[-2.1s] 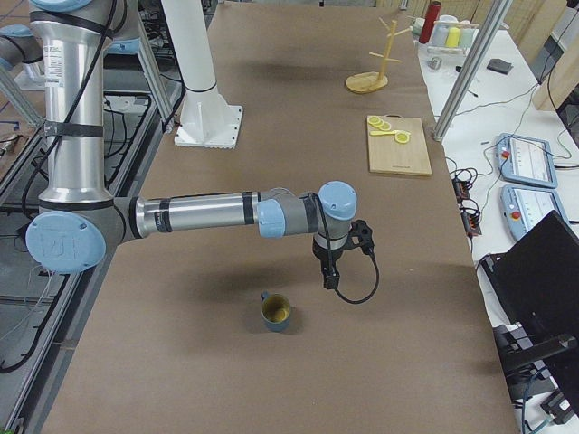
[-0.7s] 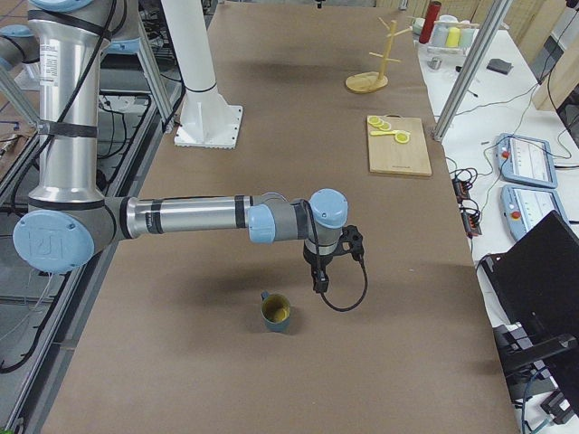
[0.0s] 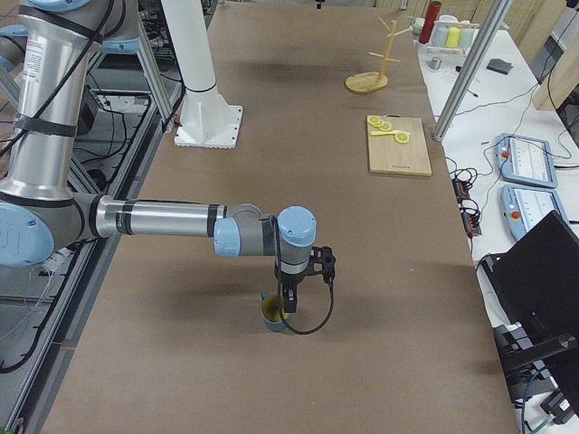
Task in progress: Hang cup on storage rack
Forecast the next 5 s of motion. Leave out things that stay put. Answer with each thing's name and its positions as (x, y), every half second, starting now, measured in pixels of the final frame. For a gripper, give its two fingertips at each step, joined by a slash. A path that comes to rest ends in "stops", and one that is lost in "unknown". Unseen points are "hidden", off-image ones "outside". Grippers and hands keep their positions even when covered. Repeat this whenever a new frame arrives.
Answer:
blue cup with yellow interior: (276, 312) (276, 312) (276, 312) (276, 312) (276, 312) (282, 299) (295, 270) (306, 238) (310, 195) (314, 153) (316, 122)
robot's right gripper: (287, 279)/(289, 309) (281, 308)/(283, 339) (283, 317)/(284, 345) (282, 317)/(283, 338) (281, 315)/(281, 334) (280, 320)/(280, 325) (290, 304)/(290, 305) (310, 247)/(311, 248) (326, 192)/(326, 193) (323, 142)/(323, 143) (320, 125)/(320, 125)

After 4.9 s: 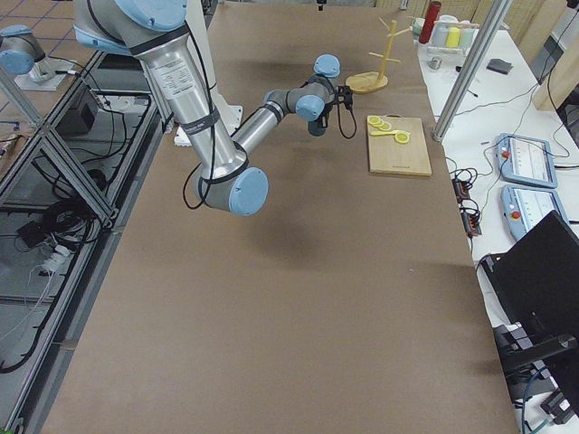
robot's left gripper: (324, 8)/(320, 14) (324, 8)/(320, 14) (324, 8)/(320, 14) (325, 9)/(321, 14) (328, 17)/(323, 18) (336, 30)/(326, 29) (335, 47)/(322, 47) (325, 69)/(310, 69) (311, 93)/(296, 95) (308, 104)/(294, 107) (309, 109)/(296, 111)
robot's right gripper: (320, 128)/(320, 128) (318, 121)/(318, 122) (317, 120)/(317, 122) (321, 106)/(323, 120) (336, 116)/(338, 136) (341, 151)/(343, 173) (338, 173)/(339, 195) (336, 202)/(336, 226) (327, 238)/(330, 265) (320, 257)/(323, 285) (317, 262)/(321, 290)

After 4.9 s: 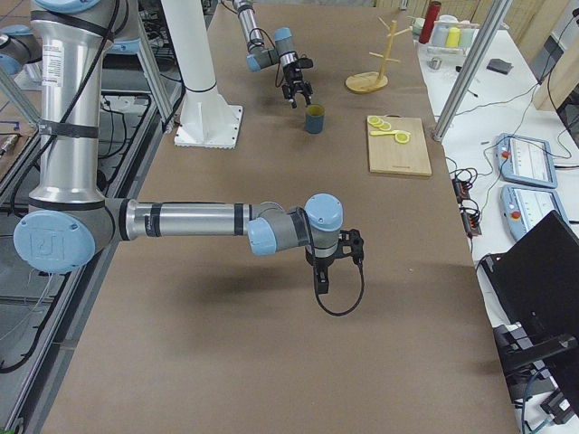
blue cup with yellow interior: (314, 118) (314, 118) (314, 118) (314, 118) (314, 118) (315, 117) (322, 106) (328, 96) (338, 82) (349, 66) (357, 56)
robot's left gripper: (309, 108)/(295, 110) (309, 110)/(298, 112) (311, 109)/(301, 111) (311, 109)/(302, 111) (311, 109)/(304, 111) (310, 111)/(305, 112) (309, 109)/(306, 110) (317, 94)/(313, 94) (328, 77)/(325, 77) (341, 59)/(339, 58) (348, 50)/(348, 49)

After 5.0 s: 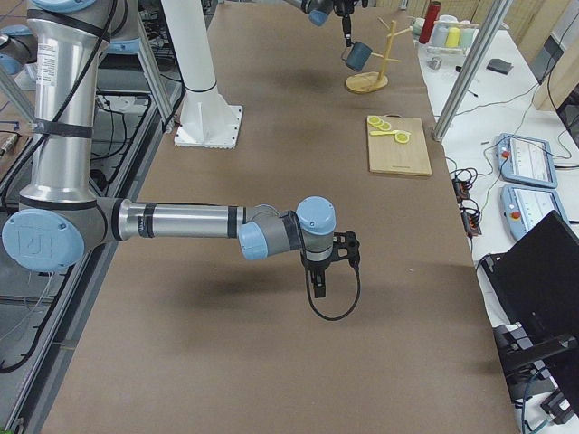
blue cup with yellow interior: (357, 56) (359, 54) (363, 49) (368, 44) (372, 44) (377, 43) (380, 42) (382, 40) stops
robot's left gripper: (348, 50)/(348, 49) (350, 48)/(351, 46) (354, 42)/(356, 40) (358, 39)/(360, 36) (364, 35)/(365, 32) (365, 40)/(367, 36) (367, 40)/(369, 36) (370, 36)/(372, 32) stops
robot's right gripper: (315, 264)/(319, 293) (316, 264)/(320, 293) (316, 264)/(321, 292) (317, 262)/(321, 291) (318, 260)/(322, 288) (316, 259)/(321, 287) (314, 260)/(319, 289) (314, 258)/(319, 287) (314, 256)/(319, 285) (313, 255)/(318, 284) (310, 250)/(315, 278)

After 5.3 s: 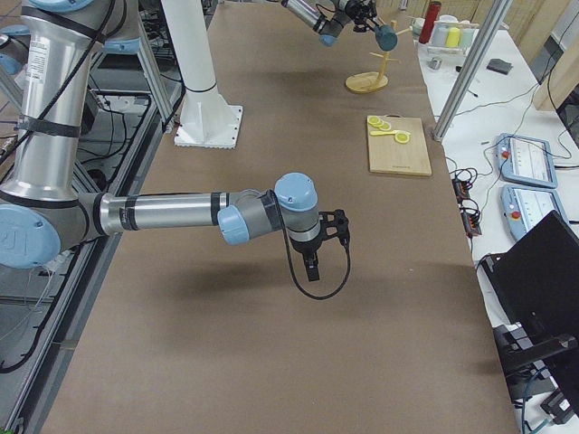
robot's left gripper: (374, 34)/(377, 30) (374, 35)/(376, 31) (373, 37)/(375, 33) (372, 37)/(375, 33) (369, 40)/(377, 29) (366, 38)/(375, 24) (359, 25)/(368, 6) (363, 13)/outside outside outside outside

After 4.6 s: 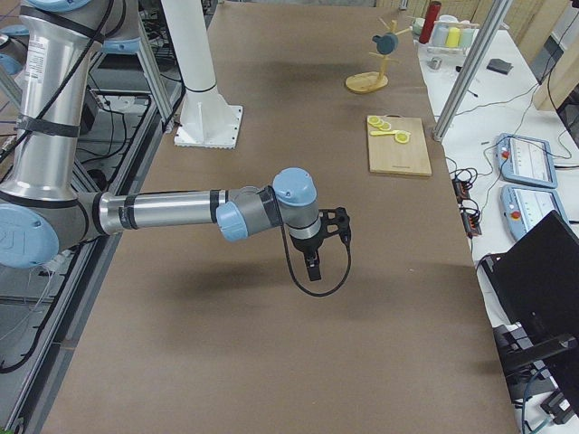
robot's left gripper: outside outside outside outside outside outside/(317, 1) stops
robot's right gripper: (312, 249)/(317, 277) (312, 249)/(317, 278) (310, 253)/(314, 282) (307, 258)/(311, 287) (304, 262)/(307, 292) (302, 270)/(304, 300) (309, 267)/(308, 296) stops

